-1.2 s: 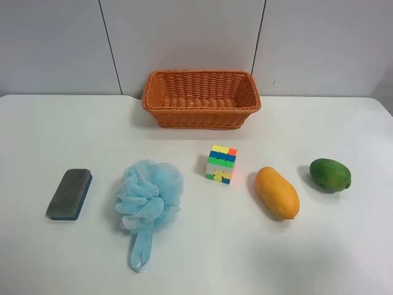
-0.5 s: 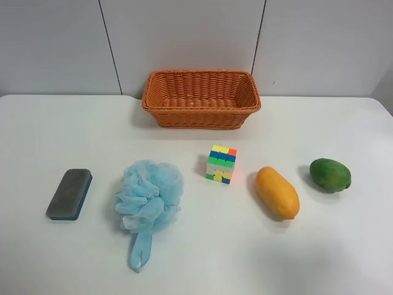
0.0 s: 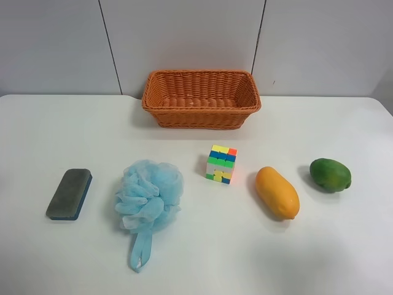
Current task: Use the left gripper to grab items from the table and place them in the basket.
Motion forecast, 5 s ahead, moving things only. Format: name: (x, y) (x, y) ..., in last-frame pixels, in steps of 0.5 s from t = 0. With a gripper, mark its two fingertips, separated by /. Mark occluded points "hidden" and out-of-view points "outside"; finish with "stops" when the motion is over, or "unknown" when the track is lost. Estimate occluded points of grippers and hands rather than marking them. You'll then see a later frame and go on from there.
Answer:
blue bath pouf: (149, 200) (150, 201) (150, 201) (150, 200) (148, 194) (139, 102) (157, 77) (182, 76) (197, 81) (196, 92) (196, 92)
black robot gripper: outside outside outside (162, 205)/(143, 200) (156, 196)/(147, 194) (147, 104)/(138, 101) (165, 80)/(157, 78) (190, 80)/(182, 78) (205, 80)/(190, 77) (205, 81)/(174, 74) outside

